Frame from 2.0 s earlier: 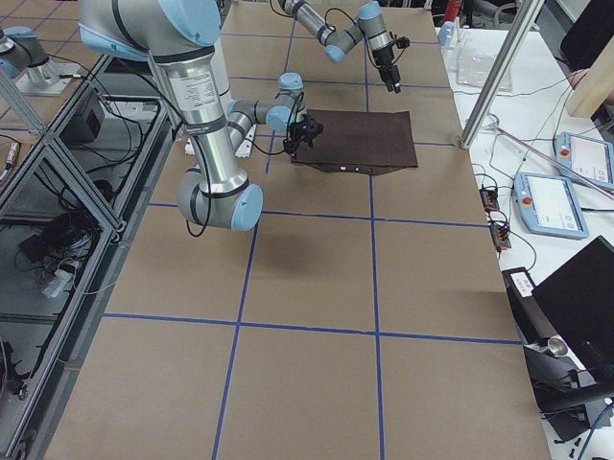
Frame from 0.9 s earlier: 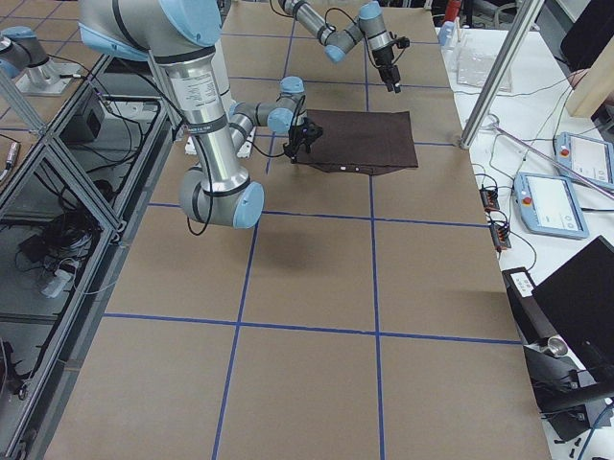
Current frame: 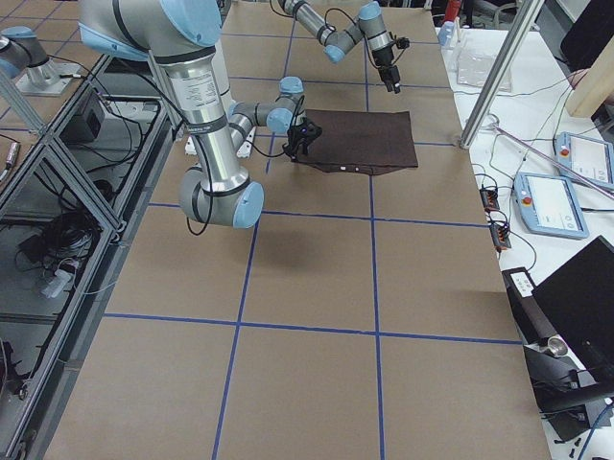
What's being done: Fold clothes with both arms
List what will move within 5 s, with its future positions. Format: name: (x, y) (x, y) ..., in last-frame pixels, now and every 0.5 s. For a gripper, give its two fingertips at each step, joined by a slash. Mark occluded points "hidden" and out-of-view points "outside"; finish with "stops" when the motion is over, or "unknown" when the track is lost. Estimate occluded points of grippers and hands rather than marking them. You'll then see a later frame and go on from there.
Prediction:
robot's left gripper: (390, 93)/(397, 94) (390, 93)/(396, 94) (385, 93)/(392, 94) (338, 96)/(345, 97) (307, 102)/(312, 107) (298, 107)/(303, 112) (295, 110)/(299, 114) (297, 111)/(298, 111) (290, 95)/(290, 95) (314, 86)/(314, 86) (355, 91)/(355, 91)
robot's right gripper: (305, 155)/(296, 162) (304, 156)/(300, 159) (303, 154)/(303, 155) (303, 148)/(302, 149) (302, 148)/(301, 149) (302, 148)/(301, 149) (302, 147)/(301, 148) (302, 146)/(301, 147) (294, 140)/(293, 141) (315, 132)/(314, 133) (356, 136)/(355, 137)

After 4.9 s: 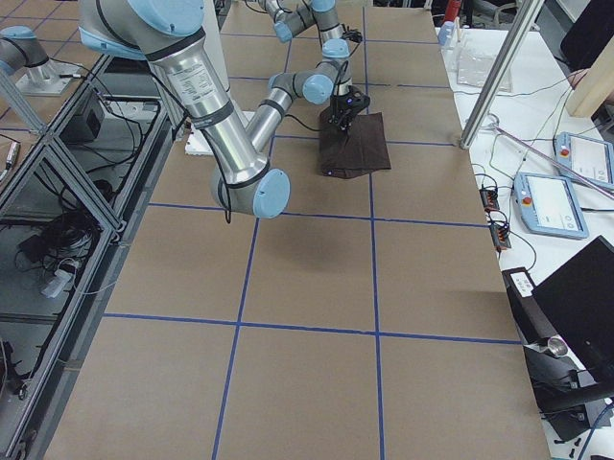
robot's left gripper: (346, 89)/(346, 89) (379, 102)/(380, 102) (395, 83)/(401, 88) (393, 43)/(392, 50) outside/(385, 6) outside outside stops
robot's right gripper: (346, 133)/(345, 134) (385, 146)/(384, 147) (420, 141)/(410, 155) (427, 165)/(417, 185) (424, 196)/(420, 222) (372, 234)/(373, 264) (358, 243)/(359, 271) (345, 253)/(345, 281) (337, 259)/(337, 288) (332, 262)/(332, 291) (331, 269)/(334, 299)

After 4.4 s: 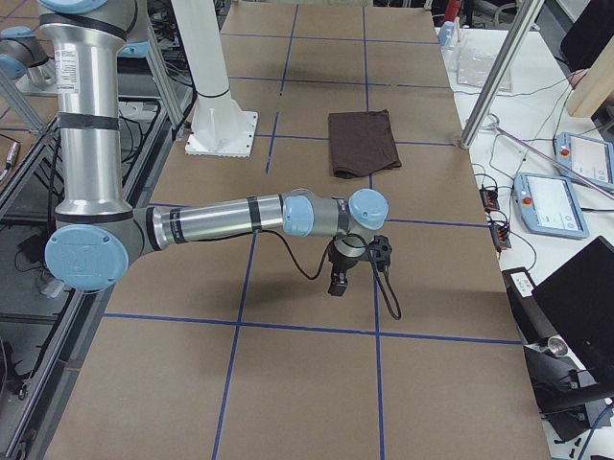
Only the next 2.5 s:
robot's right gripper: (332, 262)/(332, 292) (331, 268)/(333, 298) (336, 273)/(340, 303) (339, 271)/(343, 301) (340, 272)/(344, 301) (350, 265)/(354, 295)

